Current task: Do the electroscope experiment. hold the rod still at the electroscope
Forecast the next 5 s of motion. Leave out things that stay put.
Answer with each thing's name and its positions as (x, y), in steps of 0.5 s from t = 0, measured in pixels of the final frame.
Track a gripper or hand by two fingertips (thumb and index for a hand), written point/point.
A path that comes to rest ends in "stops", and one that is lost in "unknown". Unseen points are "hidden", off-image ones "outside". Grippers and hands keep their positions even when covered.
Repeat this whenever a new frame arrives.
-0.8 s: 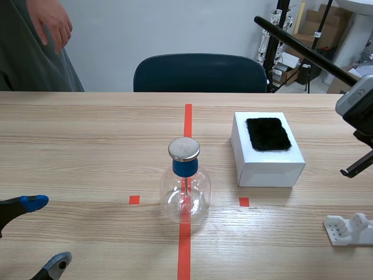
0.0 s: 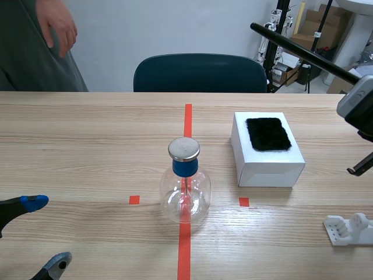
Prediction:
black rod with red end: (322, 62) (314, 33) (268, 83) (258, 99) (245, 117) stops
hand on the left: outside outside (44, 57)/(45, 62) (53, 54)/(54, 60) (45, 65)/(47, 71) (96, 81)/(100, 96) (149, 114)/(140, 128) (129, 114)/(120, 126) (108, 115)/(101, 124) (88, 115)/(81, 121) (64, 73)/(59, 81)
hand on the right: (51, 47)/(62, 57) (140, 46)/(143, 52) (176, 30)/(174, 33) (190, 31)/(188, 39) (172, 42)/(173, 49) (166, 34)/(165, 41) (161, 24)/(160, 29) (161, 26)/(160, 32) (161, 29)/(160, 34) (161, 31)/(160, 36) (162, 34)/(161, 41)
robot's right gripper: (364, 90)/(372, 83) outside (333, 77)/(336, 69) (323, 88)/(325, 80) (304, 105)/(305, 98) stops

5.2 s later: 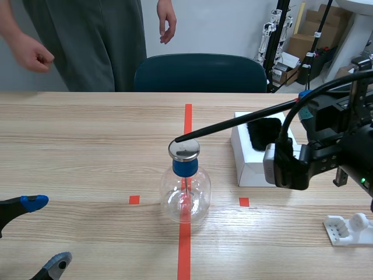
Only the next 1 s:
hand on the left: (53, 60)/(47, 67) (5, 60)/(1, 63) outside
hand on the right: (162, 35)/(162, 42) (152, 38)/(152, 42) (69, 42)/(78, 52)

